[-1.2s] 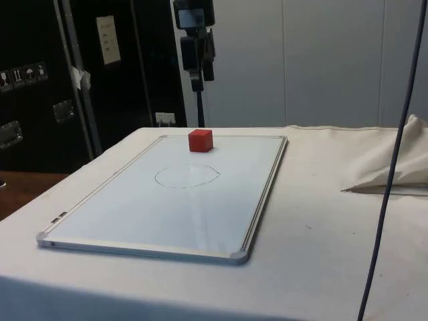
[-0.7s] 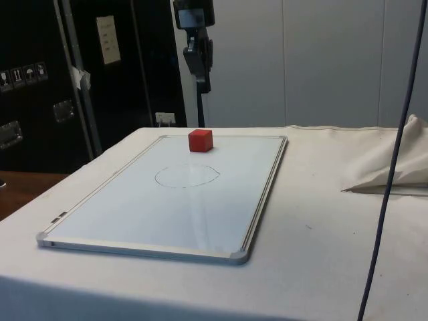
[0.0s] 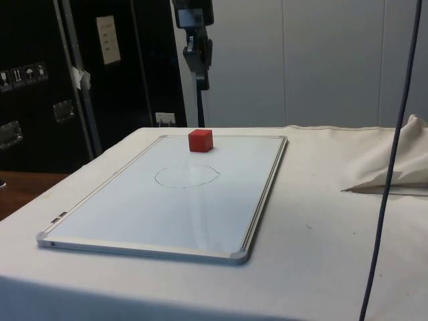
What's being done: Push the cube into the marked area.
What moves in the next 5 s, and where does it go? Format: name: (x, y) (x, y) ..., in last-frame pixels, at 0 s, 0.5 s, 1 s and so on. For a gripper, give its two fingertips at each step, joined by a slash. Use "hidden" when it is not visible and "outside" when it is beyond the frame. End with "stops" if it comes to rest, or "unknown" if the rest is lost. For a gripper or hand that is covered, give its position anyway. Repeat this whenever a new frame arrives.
red cube: (201, 140) (201, 140) (201, 140) (201, 140) (201, 140) (201, 140) (201, 140) (201, 140) (200, 141) (194, 144) (188, 147)
robot gripper: (203, 90)/(206, 88) (202, 93)/(204, 91) (201, 95)/(203, 93) (202, 96)/(204, 94) (205, 96)/(207, 95) (206, 101)/(208, 99) (208, 116)/(210, 114) (208, 128)/(210, 126) (203, 132)/(205, 130) (197, 135)/(199, 133) (190, 138)/(192, 136)

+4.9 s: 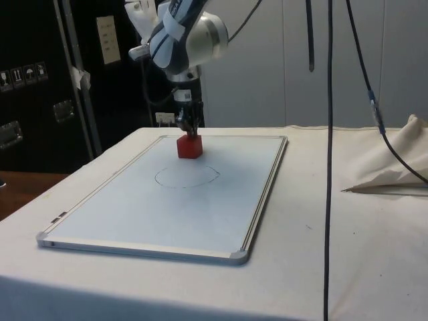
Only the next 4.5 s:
red cube: (190, 146) (182, 150) (181, 152) (180, 154) (178, 161) (176, 165) stops
robot gripper: (192, 137)/(194, 136) (184, 140)/(186, 139) (183, 142)/(185, 140) (181, 144)/(183, 142) (179, 150)/(181, 148) (175, 153)/(177, 152) (168, 148)/(170, 146) (165, 130)/(167, 129) (162, 114)/(164, 113) (161, 104)/(163, 103)

